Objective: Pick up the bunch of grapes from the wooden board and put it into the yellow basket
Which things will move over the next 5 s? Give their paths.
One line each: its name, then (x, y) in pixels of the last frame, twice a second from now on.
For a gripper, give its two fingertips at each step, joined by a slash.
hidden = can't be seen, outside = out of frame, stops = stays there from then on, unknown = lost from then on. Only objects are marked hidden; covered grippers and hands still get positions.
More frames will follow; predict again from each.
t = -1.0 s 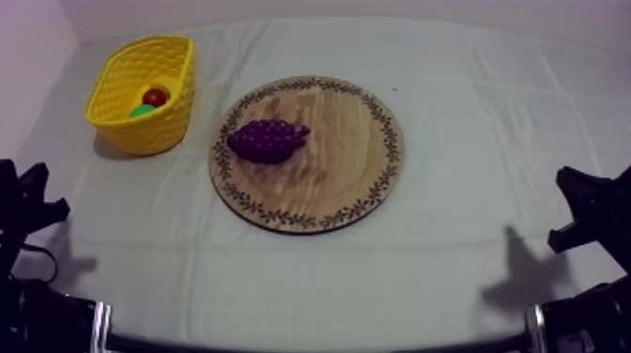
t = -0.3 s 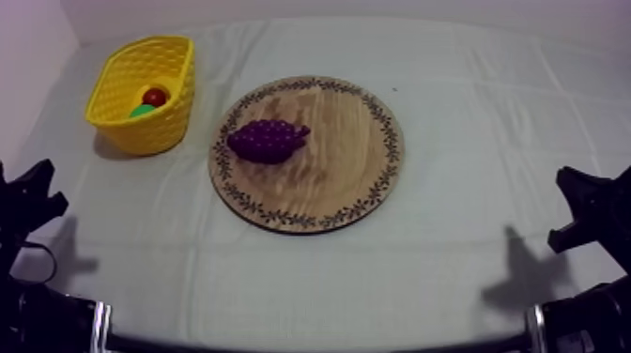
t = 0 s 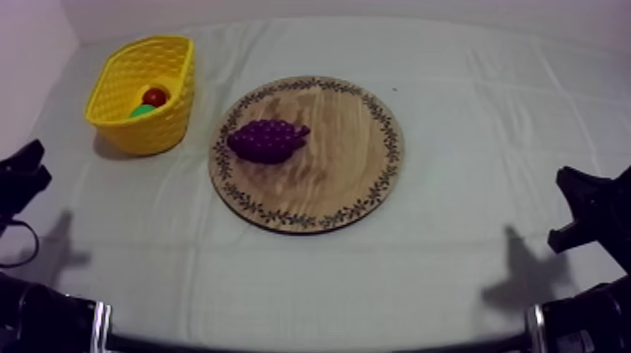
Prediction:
robot's left gripper: (44, 149)/(44, 149) (30, 71)/(31, 71) outside outside (240, 26)/(240, 26) (255, 53)/(255, 53) (215, 46)/(243, 95) (215, 73)/(240, 127) (234, 104)/(255, 157) (249, 116)/(268, 167) (259, 122)/(274, 162)

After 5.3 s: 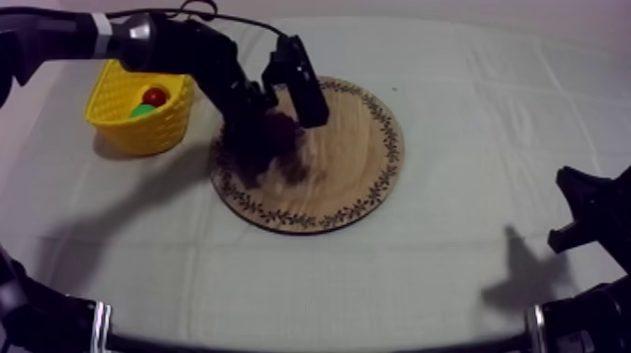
purple bunch of grapes: (265, 138) (244, 120) (197, 99) (168, 50) (144, 18) (141, 48) (139, 56) (139, 68) (140, 79) (142, 90) (143, 99)
robot's left gripper: (258, 122)/(272, 156) (233, 109)/(247, 144) (182, 89)/(202, 125) (164, 13)/(198, 30) (133, 14)/(167, 21) (130, 52)/(163, 59) (123, 53)/(167, 61) (122, 32)/(148, 32) (90, 29)/(91, 29) (40, 101)/(40, 101) (49, 152)/(49, 152)

